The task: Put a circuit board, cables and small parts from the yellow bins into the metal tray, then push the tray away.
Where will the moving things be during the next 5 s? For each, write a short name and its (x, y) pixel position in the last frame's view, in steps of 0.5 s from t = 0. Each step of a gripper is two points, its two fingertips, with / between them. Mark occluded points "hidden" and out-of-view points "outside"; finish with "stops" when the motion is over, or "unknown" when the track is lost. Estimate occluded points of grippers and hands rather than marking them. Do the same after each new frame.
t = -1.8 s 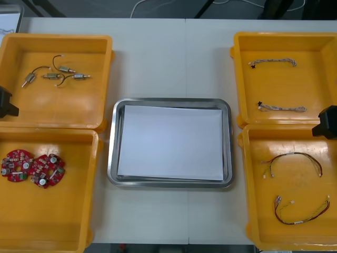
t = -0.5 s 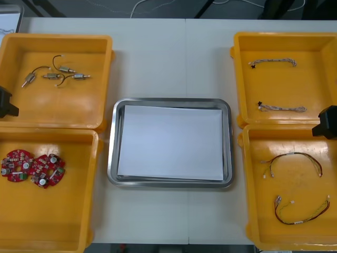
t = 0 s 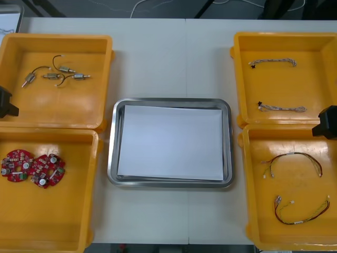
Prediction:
robot's left gripper: (17, 113)/outside (17, 113)/outside (17, 113)/outside (17, 113)/outside (17, 113)/outside (17, 113)/outside (17, 113)/outside (27, 117)/(9, 119) (18, 130)/outside (10, 168)/outside (35, 164)/(15, 170)
robot's right gripper: (314, 134)/(335, 136) (314, 134)/(335, 136) (314, 134)/(335, 136) (314, 134)/(335, 136) (314, 134)/(335, 136) (314, 134)/(335, 136) (314, 134)/(335, 136) (311, 138)/(331, 139) (303, 155)/(323, 158) (299, 175)/(319, 179) (282, 187)/(301, 195)

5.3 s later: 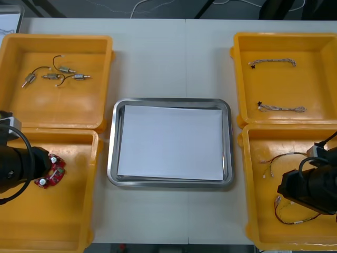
round red circuit board: (47, 170) (47, 170) (47, 170) (47, 170) hidden (48, 169) (48, 169) (48, 168) (41, 166) (36, 157) (44, 144)
red, black and yellow cable: (302, 211) (302, 211) (302, 211) (302, 211) (303, 211) (305, 208) (306, 201) (307, 193) (307, 191) stops
robot's left gripper: (49, 164)/(29, 170) (57, 159)/(41, 168) (59, 159)/(44, 170) (66, 163)/(51, 173) (69, 166)/(55, 176) (69, 164)/(56, 173) (62, 166)/(61, 167) (60, 169)/(59, 170) (51, 169)/(49, 170) (36, 169)/(35, 170) (49, 149)/(48, 150)
robot's right gripper: (279, 191)/(298, 199) (271, 197)/(289, 205) (270, 201)/(288, 209) (268, 201)/(285, 209) (275, 204)/(278, 205) (279, 202)/(281, 203) (282, 184)/(284, 185) (282, 170)/(287, 172) (275, 165)/(293, 169) (289, 169)/(306, 166) (299, 186)/(312, 175)

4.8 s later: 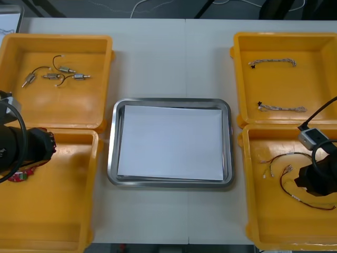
round red circuit board: (37, 147) (53, 139) hidden hidden hidden hidden hidden hidden hidden (137, 156) (137, 156)
red, black and yellow cable: (306, 190) (306, 190) (306, 190) (306, 190) (306, 190) (306, 190) (306, 191) (315, 189) (325, 182) (322, 166) (302, 150)
robot's left gripper: (46, 154)/(44, 154) (62, 147)/(61, 147) (81, 148)/(80, 148) (96, 146)/(94, 147) (113, 150)/(111, 150) (131, 154)/(129, 154) (142, 162)/(141, 162) (144, 164)/(143, 164) (146, 163)/(142, 163) (153, 160)/(135, 161) (146, 132)/(128, 137)
robot's right gripper: (296, 183)/(313, 176) (300, 191)/(311, 179) (306, 199)/(317, 185) (294, 202)/(304, 189) (290, 206)/(300, 193) (295, 201)/(295, 201) (296, 201)/(296, 201) (310, 194)/(310, 193) (326, 189)/(326, 189) (322, 167)/(323, 166) (303, 150)/(303, 150)

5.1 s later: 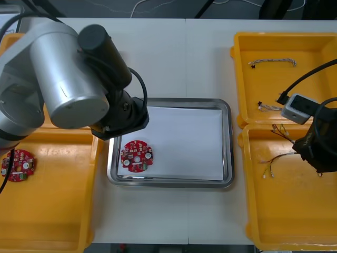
red, black and yellow cable: (296, 147) (250, 152) hidden hidden hidden (195, 160) stops
robot's left gripper: (140, 126)/(122, 132) (105, 101)/(85, 103) (45, 108)/(26, 109) (11, 133)/outside (14, 151)/outside (16, 161)/outside (17, 157)/outside (25, 110)/(7, 110) (38, 91)/(20, 89) (48, 82)/(32, 81) (44, 77)/(28, 73)
robot's right gripper: (294, 149)/(294, 148) (246, 151)/(247, 150) (210, 156)/(210, 155) (189, 165)/(189, 164) (187, 173)/(186, 158) (192, 167)/(192, 149) (213, 140)/(220, 123) (258, 124)/(273, 113) (294, 114)/(313, 111) (298, 103)/(315, 101) (284, 104)/(300, 100)

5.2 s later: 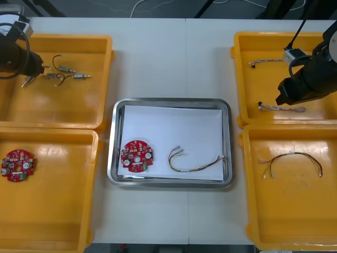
small silver motor with wire: (32, 76) (32, 76) (32, 76) (32, 76) (33, 74) (35, 74) (35, 70) (52, 75) (83, 82) hidden hidden
grey twisted cable: (282, 108) (282, 108) (282, 108) (282, 107) (282, 105) (279, 94) (279, 89) stops
robot's left gripper: (42, 70)/(27, 67) (39, 76)/(23, 72) (37, 75)/(22, 71) (36, 78)/(25, 75) (35, 77)/(32, 76) (40, 78)/(37, 77) (37, 71)/(33, 70) (48, 78)/(44, 76) (85, 83)/(80, 83) (112, 111)/(108, 110) (135, 112)/(131, 112)
robot's right gripper: (277, 103)/(293, 100) (260, 110)/(274, 107) (255, 114)/(269, 110) (263, 111)/(264, 111) (267, 102)/(267, 102) (271, 83)/(272, 83) (272, 82)/(274, 82) (271, 87)/(285, 81) (287, 89)/(298, 80) (287, 91)/(298, 82) (279, 95)/(289, 86)

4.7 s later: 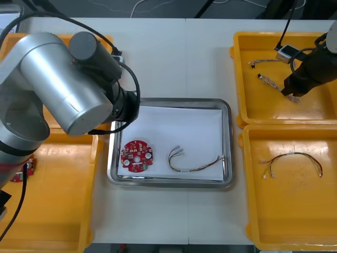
grey twisted cable: (279, 88) (279, 88) (279, 88) (279, 87) (281, 81) (289, 74) (292, 73) (258, 84) (215, 105) (194, 121) (187, 128)
robot's left gripper: (125, 111)/(120, 111) (136, 116)/(132, 116) (134, 119)/(130, 119) (134, 118)/(126, 119) (145, 117)/(129, 117) (142, 111)/(123, 113) (107, 101)/(87, 100) (80, 90)/(62, 91) (66, 79)/(50, 76) (62, 75)/(46, 72) (57, 79)/(45, 69)
robot's right gripper: (283, 93)/(294, 84) (277, 96)/(287, 87) (275, 99)/(285, 90) (278, 99)/(283, 94) (280, 94)/(280, 94) (292, 79)/(293, 79) (303, 73)/(303, 73) (266, 86)/(267, 86) (219, 107)/(219, 106) (196, 123)/(196, 123) (192, 129)/(192, 129)

